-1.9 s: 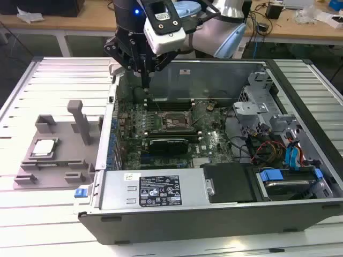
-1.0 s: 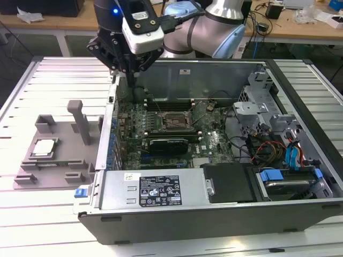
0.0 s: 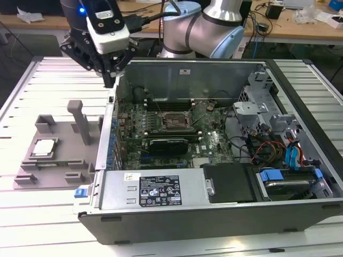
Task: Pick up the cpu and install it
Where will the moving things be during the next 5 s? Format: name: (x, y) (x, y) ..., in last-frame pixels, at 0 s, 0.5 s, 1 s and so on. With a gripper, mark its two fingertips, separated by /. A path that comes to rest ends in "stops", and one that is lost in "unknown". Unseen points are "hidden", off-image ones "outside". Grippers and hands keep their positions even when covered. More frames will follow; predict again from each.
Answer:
gripper: (113, 89)/(113, 89) (103, 89)/(103, 89) (93, 89)/(93, 89) (83, 89)/(83, 89) (76, 89)/(75, 89) (67, 89)/(67, 89) (56, 89)/(56, 89) (46, 89)/(46, 89) (38, 89)/(38, 89) (27, 89)/(26, 89) (15, 89)/(14, 89)

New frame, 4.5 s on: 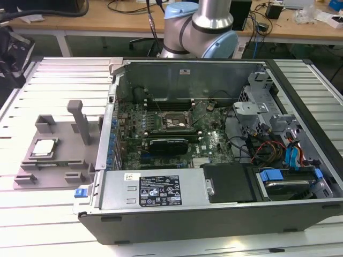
gripper: (27, 89)/(26, 89) (15, 89)/(14, 89) (5, 89)/(5, 89) (2, 89)/(2, 89) (2, 89)/(2, 89) (2, 89)/(2, 89) (5, 89)/outside (12, 89)/outside (16, 88)/outside (15, 91)/outside (15, 90)/outside

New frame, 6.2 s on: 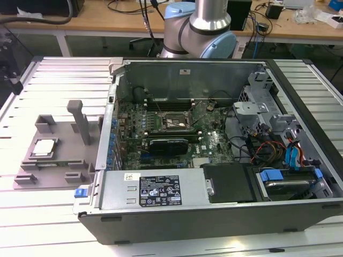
gripper: (23, 96)/outside (28, 102)/outside (32, 106)/(2, 107) (36, 106)/(7, 107) (43, 105)/(14, 106) (46, 107)/(18, 107) (50, 111)/(23, 112) (52, 113)/(24, 114) (50, 116)/(23, 117) (50, 120)/(24, 122) (50, 124)/(24, 125)

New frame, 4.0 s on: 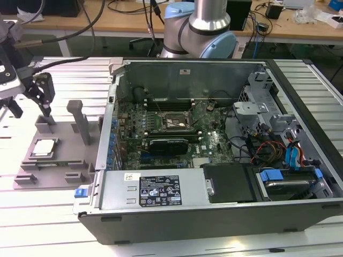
gripper: (50, 116)/(23, 117) (50, 120)/(24, 122) (50, 124)/(24, 125) (51, 128)/(26, 130) (51, 132)/(26, 133) (52, 135)/(27, 136) (51, 137)/(27, 138) (52, 140)/(28, 142) (53, 143)/(29, 145) (55, 145)/(31, 147) (56, 149)/(32, 150)

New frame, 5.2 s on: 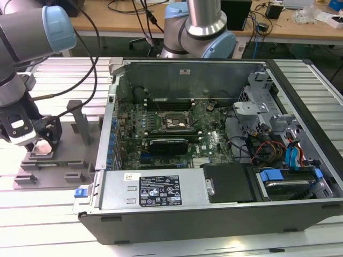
silver square CPU: (44, 147) (44, 147) (44, 147) (44, 147) (44, 147) (44, 147) (43, 146) (40, 142) (37, 138) (31, 130) (23, 120)
gripper: (56, 149)/(33, 151) (57, 150)/(34, 151) (56, 150)/(32, 151) (56, 150)/(32, 151) (56, 150)/(33, 151) (55, 150)/(34, 151) (54, 151)/(36, 152) (54, 150)/(35, 151) (50, 144)/(31, 145) (45, 135)/(25, 136) (40, 127)/(18, 127)

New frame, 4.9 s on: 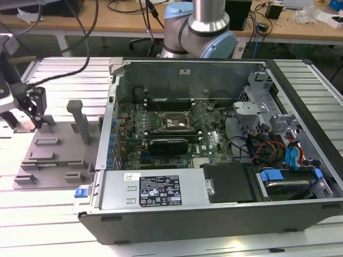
silver square CPU: (25, 122) (18, 112) (11, 103) (9, 98) (7, 93) (5, 88) (3, 82) (11, 83) (20, 84) (28, 84) (34, 84)
gripper: (41, 128)/(20, 129) (36, 120)/(14, 121) (30, 109)/(6, 109) (23, 98)/outside (19, 91)/outside (20, 91)/outside (24, 91)/outside (29, 91)/(3, 91) (40, 91)/(14, 91) (48, 91)/(23, 91) (55, 91)/(30, 91)

